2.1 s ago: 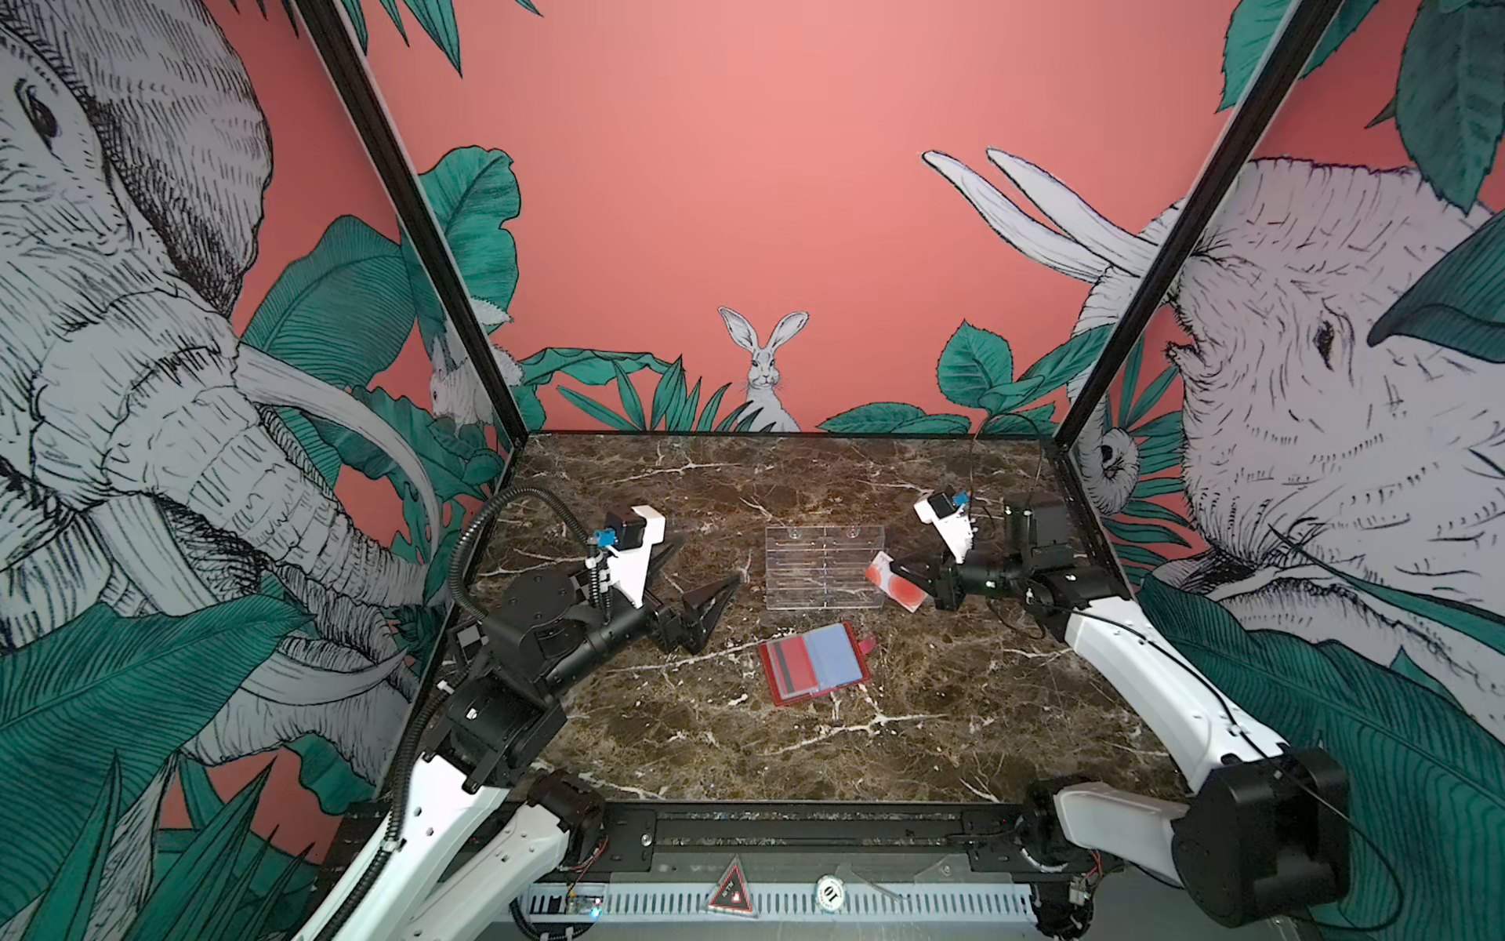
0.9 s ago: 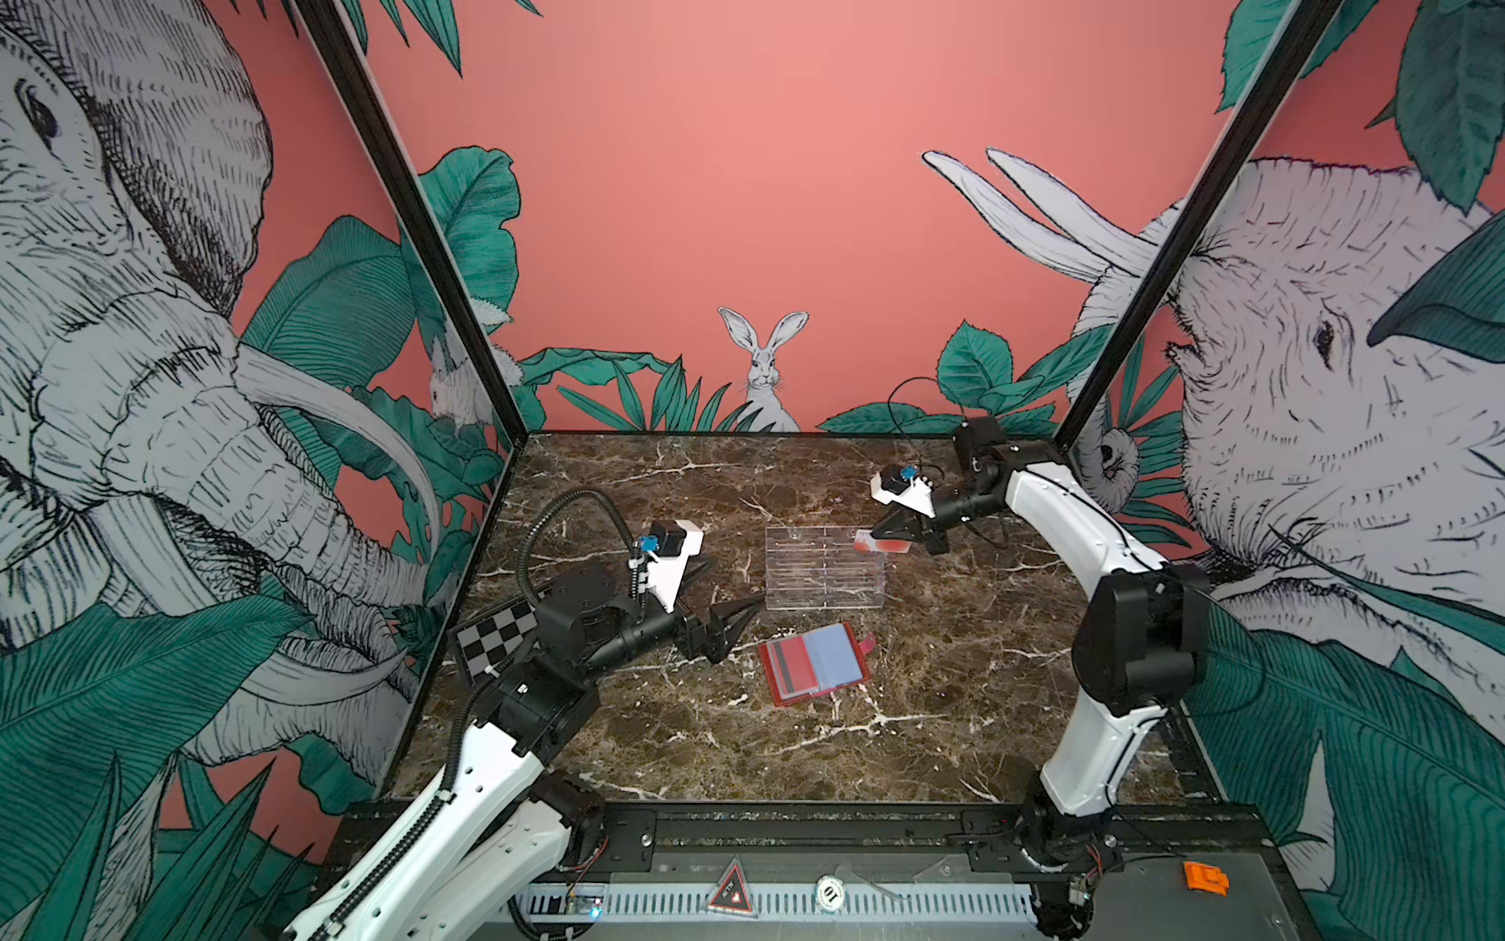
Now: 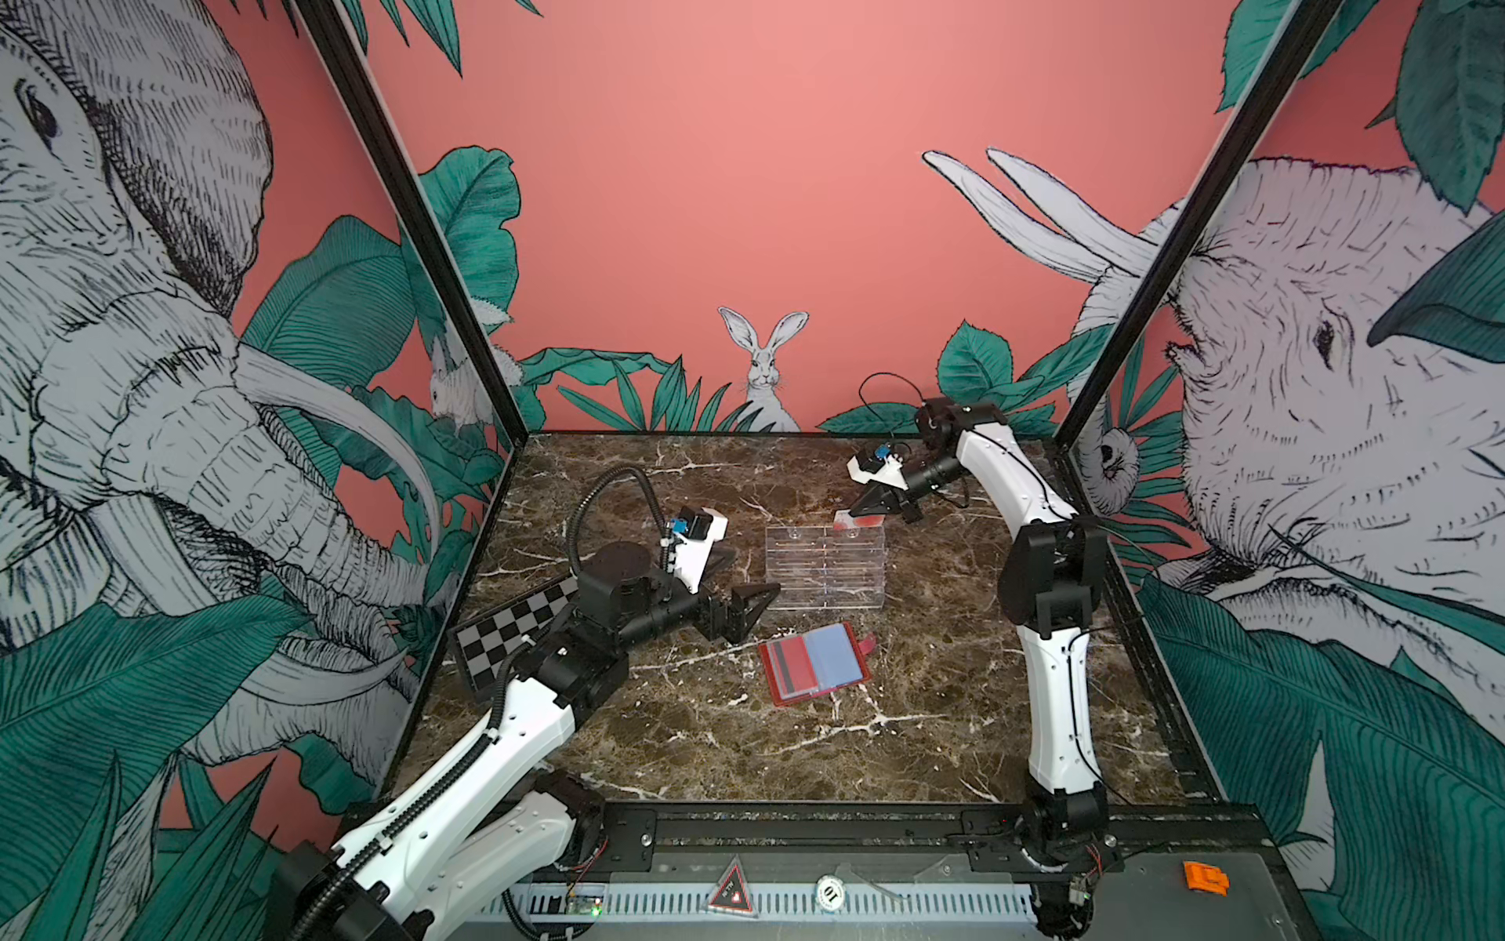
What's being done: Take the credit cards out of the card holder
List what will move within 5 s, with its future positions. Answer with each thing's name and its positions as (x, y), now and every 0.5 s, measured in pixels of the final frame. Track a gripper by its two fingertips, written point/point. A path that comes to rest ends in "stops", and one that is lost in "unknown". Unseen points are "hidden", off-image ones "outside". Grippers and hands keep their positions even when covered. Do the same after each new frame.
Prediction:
robot's left gripper: (735, 553)/(777, 587) (734, 552)/(777, 586) (734, 552)/(777, 586) (734, 552)/(777, 586) (734, 552)/(777, 586) (735, 553)/(777, 586) (735, 553)/(777, 587) (733, 554)/(776, 586) (733, 583)/(775, 592) (739, 637)/(774, 620) (759, 668)/(790, 645)
robot's right gripper: (850, 515)/(849, 512) (844, 519)/(844, 517) (845, 520)/(845, 518) (845, 522)/(844, 520) (845, 523)/(845, 521) (845, 522)/(845, 520) (844, 522)/(844, 515) (846, 507)/(846, 488) (882, 456)/(915, 422) (943, 451)/(982, 445) (888, 567)/(908, 567)

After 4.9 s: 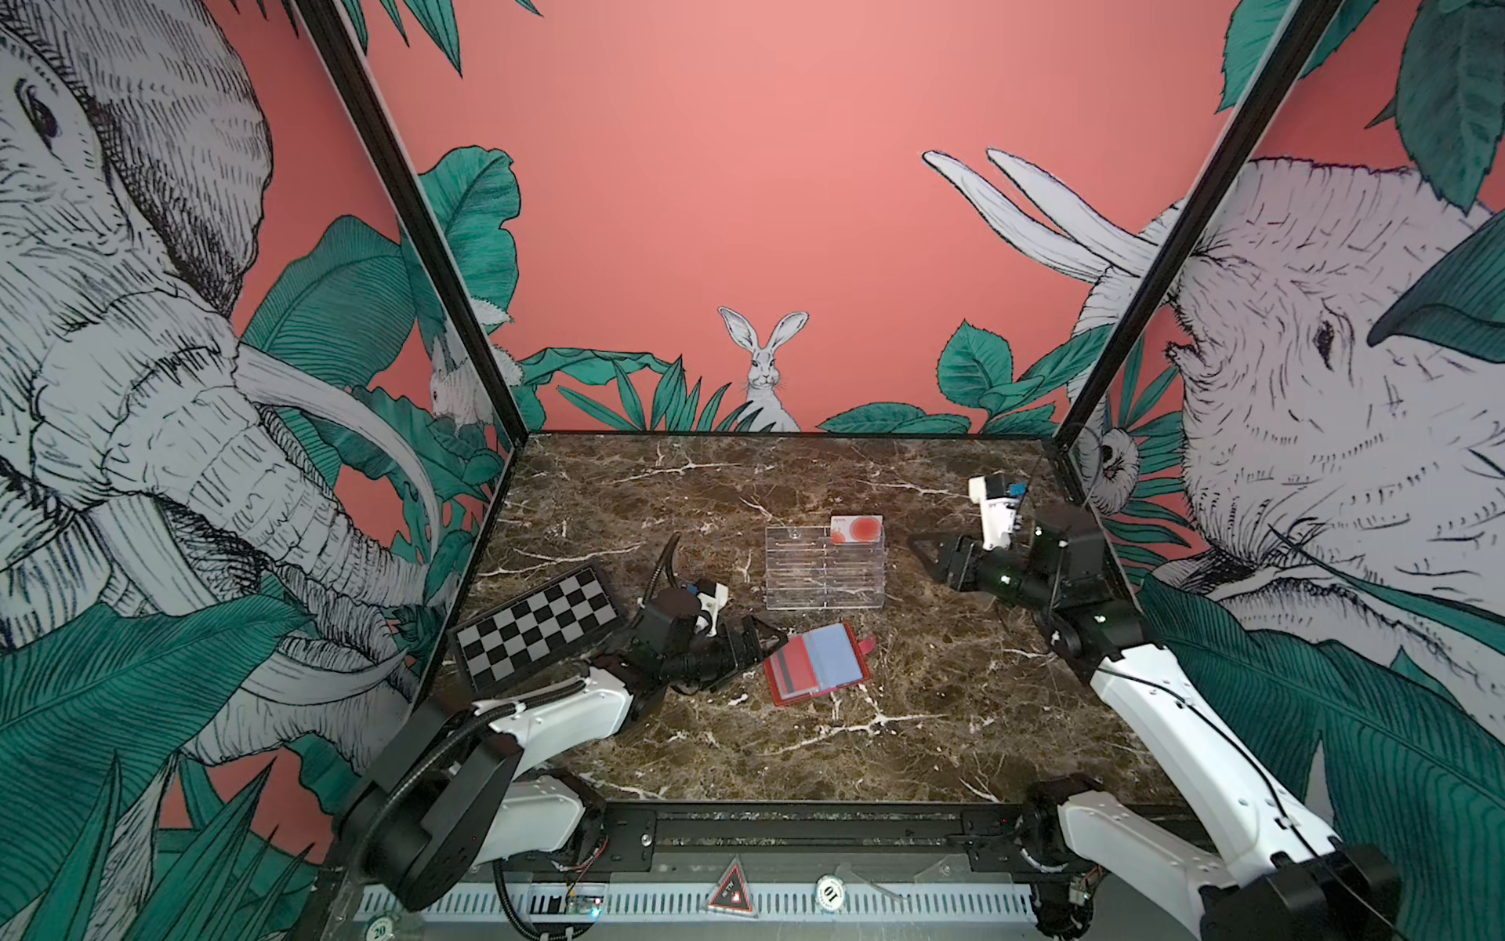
robot's left gripper: (753, 661)/(786, 640) (769, 682)/(796, 659) (768, 684)/(792, 663) (775, 680)/(790, 667) (781, 670)/(786, 665) stops
robot's right gripper: (907, 540)/(931, 541) (847, 642)/(864, 641) (842, 661)/(852, 660) (844, 658)/(852, 659) (844, 658)/(851, 658) (841, 658)/(850, 658) (824, 658)/(860, 656) (793, 675)/(832, 668) stops

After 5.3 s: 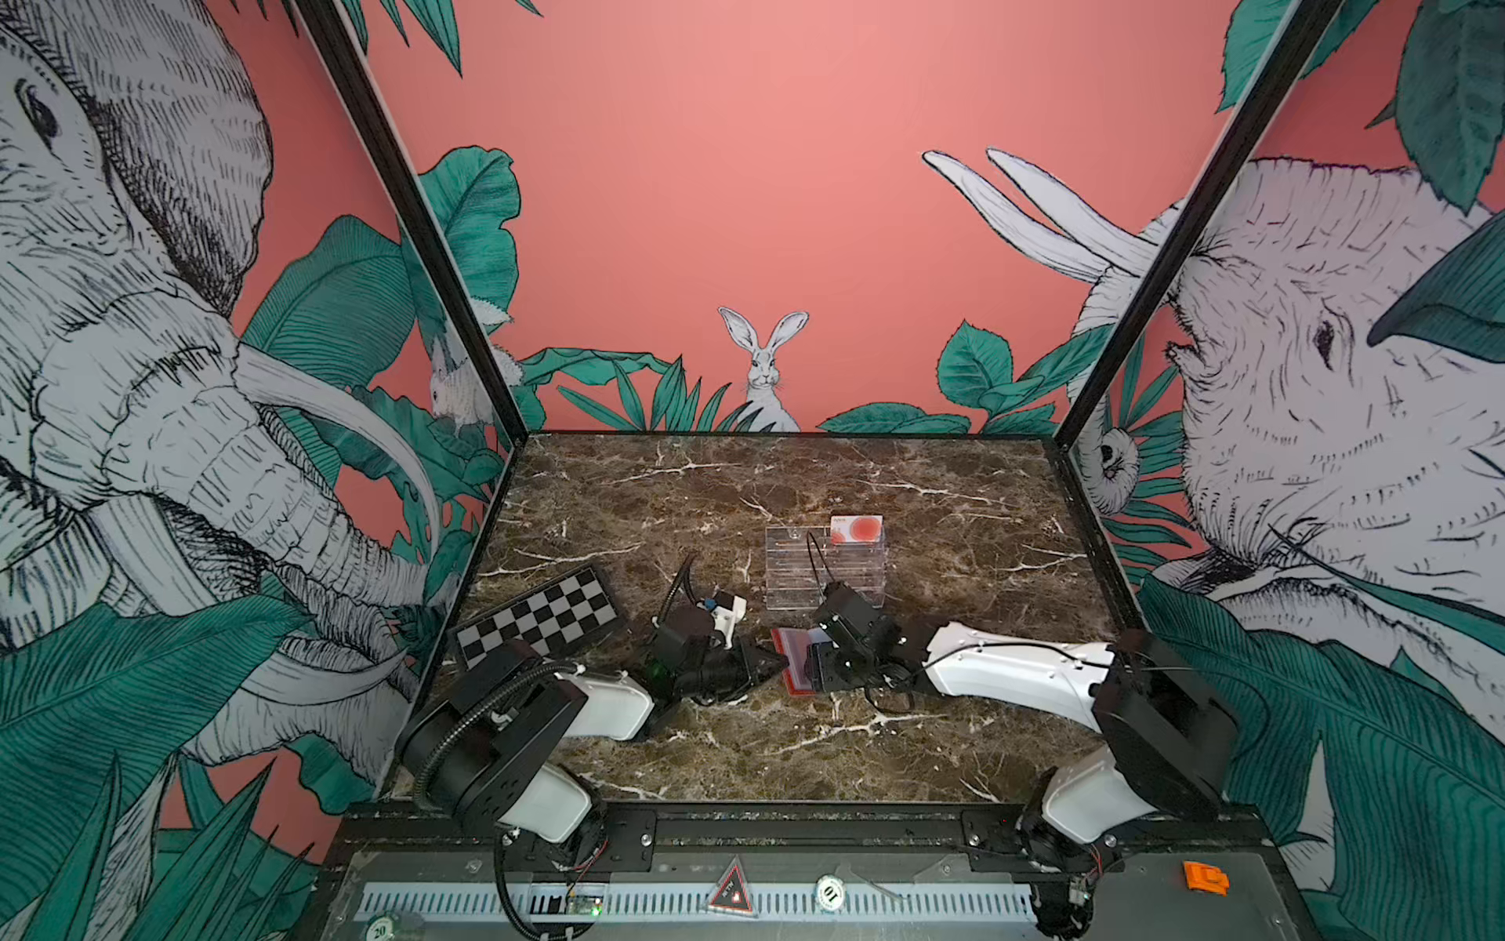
red card holder: (816, 659) (816, 659) (816, 659) (819, 660) (825, 666) (838, 681) stops
robot's left gripper: (787, 663)/(787, 663) (787, 663)/(788, 663) (787, 663)/(788, 663) (787, 663)/(788, 663) (793, 665)/(793, 665) (796, 682)/(796, 681) (775, 683)/(793, 681) (773, 649)/(805, 649) (801, 666)/(835, 660) (822, 681)/(845, 669) (822, 685)/(840, 674)
robot's right gripper: (806, 670)/(842, 665) (796, 667)/(831, 660) (794, 674)/(830, 667) (801, 673)/(835, 666) (813, 666)/(847, 660) (840, 671)/(875, 667) (857, 664)/(894, 665) (863, 659)/(880, 662) (867, 673)/(869, 674) stops

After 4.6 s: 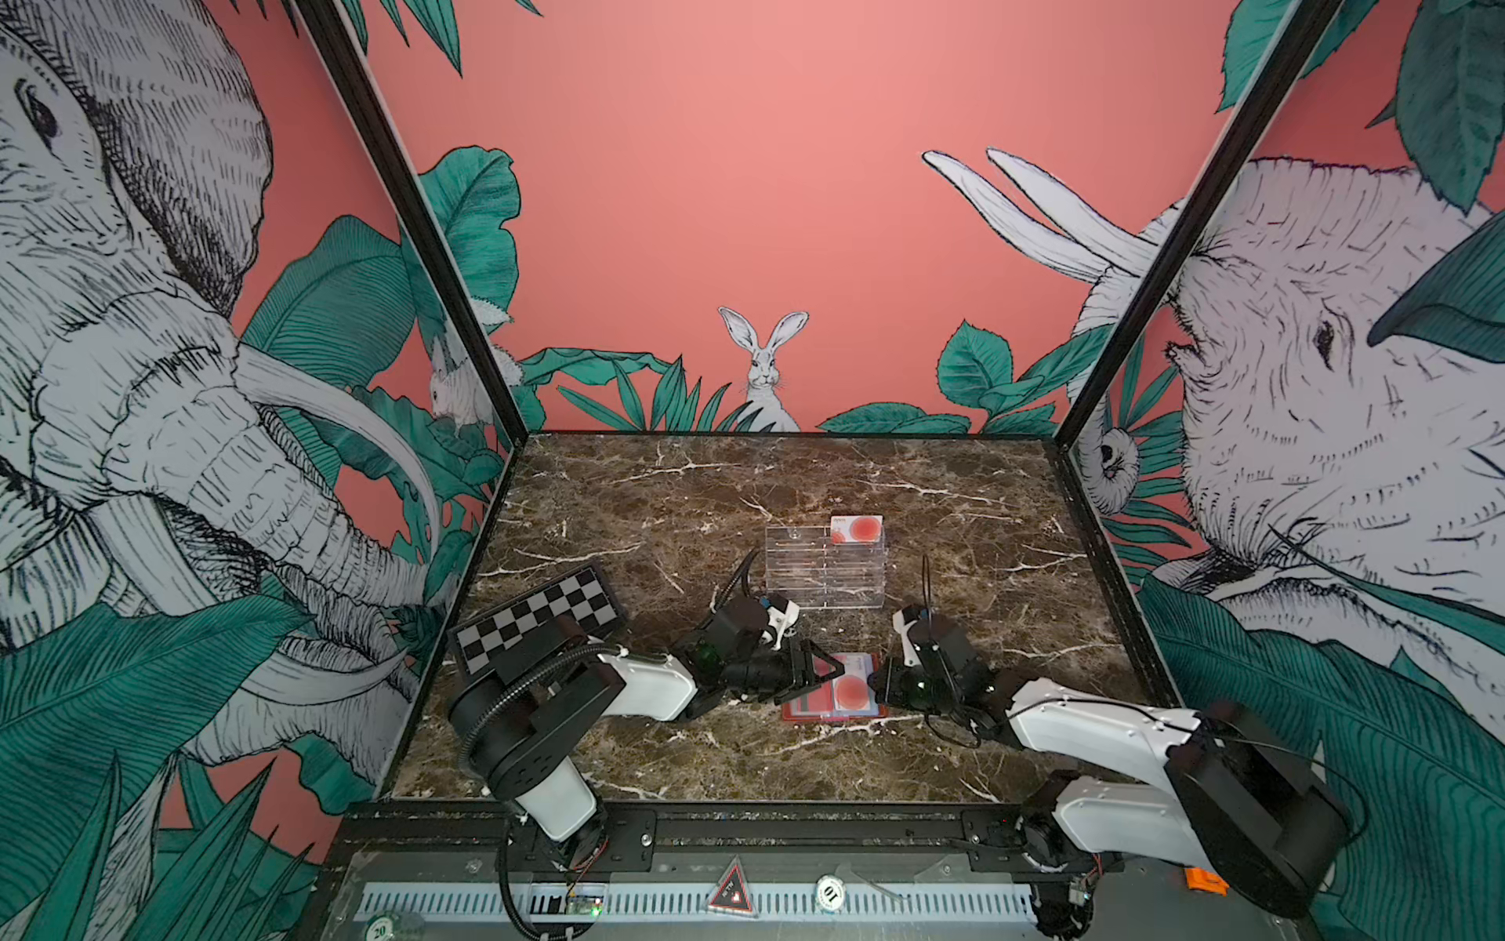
red and white credit card: (851, 682) (848, 682) (845, 682) (844, 682) (841, 682) (831, 676) (828, 663) (842, 625) (871, 571) stops
robot's left gripper: (822, 683)/(843, 671) (822, 686)/(838, 676) (826, 683)/(835, 677) (829, 682)/(832, 680) (830, 683)/(831, 683) (818, 675)/(818, 675) (817, 661)/(817, 661) (829, 623)/(830, 623) (858, 571)/(859, 571) stops
robot's right gripper: (869, 680)/(871, 680) (862, 680)/(864, 680) (859, 681)/(862, 681) (857, 681)/(859, 682) (857, 682)/(859, 682) (859, 682)/(861, 683) (867, 670)/(877, 672) (876, 598)/(911, 610) (883, 557)/(899, 574) (881, 556)/(886, 566) (883, 558)/(883, 560)

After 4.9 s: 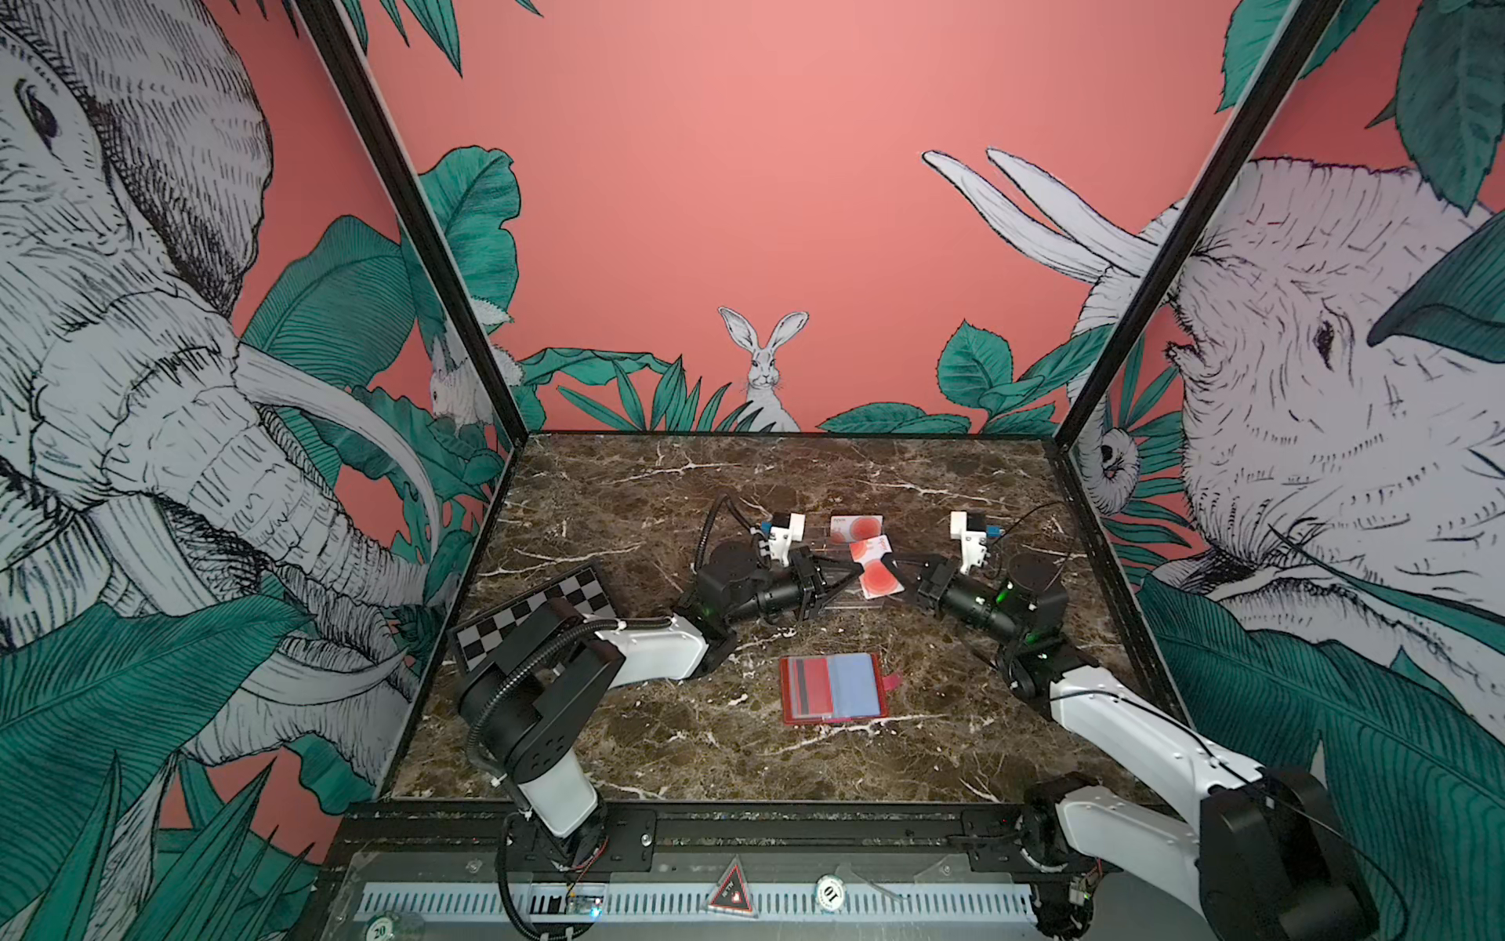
red and white credit card: (875, 567) (877, 571) (879, 581) (883, 595) (896, 618) (903, 633) (894, 605) (882, 567) (870, 539) (858, 525) (856, 520)
robot's left gripper: (862, 570)/(863, 569) (858, 581)/(867, 562) (830, 579)/(856, 563) (769, 559)/(817, 572) (749, 552)/(797, 589) (752, 569)/(797, 609) (753, 579)/(796, 621) (749, 586)/(792, 629) (756, 593)/(799, 633) stops
robot's right gripper: (883, 558)/(883, 559) (883, 562)/(884, 563) (886, 569)/(887, 570) (886, 582)/(887, 582) (898, 613)/(899, 611) (899, 628)/(900, 625) (888, 604)/(888, 601) (876, 566)/(875, 563) (865, 536)/(864, 534) (858, 518)/(857, 516) (854, 518)/(853, 516)

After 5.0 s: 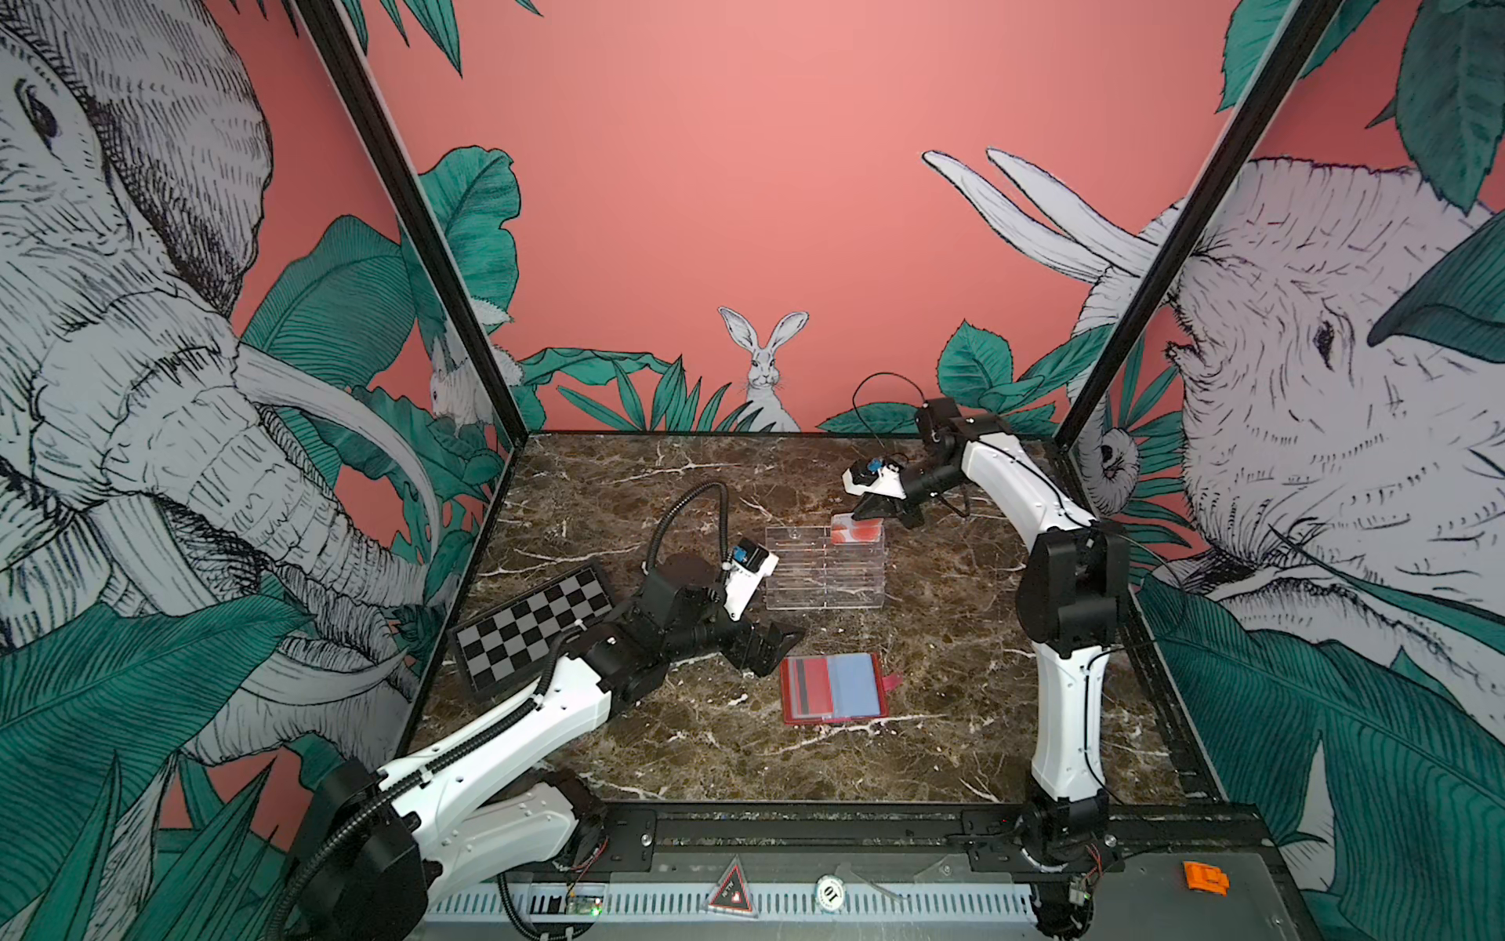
robot's left gripper: (760, 595)/(803, 632) (761, 596)/(803, 633) (762, 597)/(804, 634) (762, 598)/(804, 635) (761, 599)/(803, 633) (736, 622)/(784, 639) (737, 647)/(785, 648) (742, 654)/(787, 652) (734, 668)/(779, 665) (729, 676)/(774, 673) (726, 690)/(770, 684)
robot's right gripper: (854, 518)/(853, 516) (853, 522)/(852, 520) (853, 525)/(853, 523) (853, 526)/(852, 521) (853, 524)/(852, 515) (867, 504)/(870, 476) (872, 487)/(912, 455) (886, 506)/(926, 491) (885, 526)/(919, 526) (885, 555)/(909, 560) (884, 596)/(898, 599)

